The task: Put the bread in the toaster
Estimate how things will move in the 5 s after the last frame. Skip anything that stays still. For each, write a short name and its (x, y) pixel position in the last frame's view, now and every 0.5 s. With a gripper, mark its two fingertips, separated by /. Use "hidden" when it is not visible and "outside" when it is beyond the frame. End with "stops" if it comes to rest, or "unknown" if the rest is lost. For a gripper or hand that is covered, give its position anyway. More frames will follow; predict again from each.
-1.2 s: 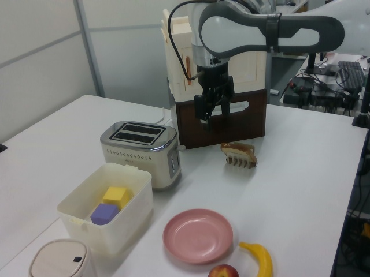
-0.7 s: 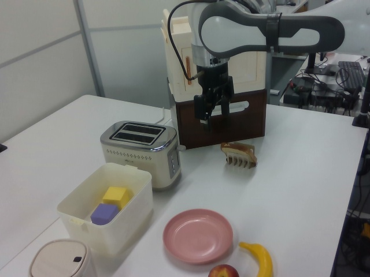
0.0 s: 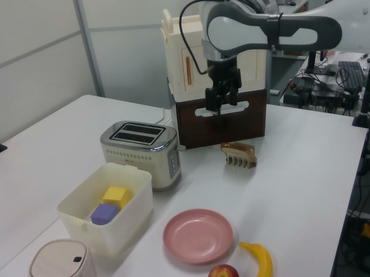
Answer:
slice of bread: (239, 155) (239, 155) (239, 155) (239, 155) (239, 155) (240, 154) (238, 149) (229, 133) (207, 111) (173, 89) (143, 92)
gripper: (234, 105)/(219, 120) (235, 111)/(223, 129) (238, 122)/(229, 141) (240, 133)/(234, 147) (240, 136)/(235, 148) (240, 140)/(237, 149) (239, 143)/(238, 144) (232, 124)/(232, 125) (213, 99)/(212, 100) (179, 77)/(178, 78) (153, 85)/(152, 86)

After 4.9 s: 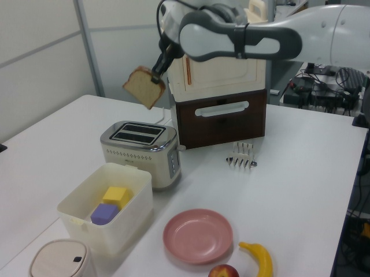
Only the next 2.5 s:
slice of bread: (144, 87) (138, 106) (138, 122) (139, 129) (132, 141) (133, 141)
gripper: (156, 79)/(155, 81) (146, 96)/(145, 98) (146, 116)/(145, 117) (149, 122)/(147, 124) (151, 117)/(141, 128) (161, 120)/(147, 136)

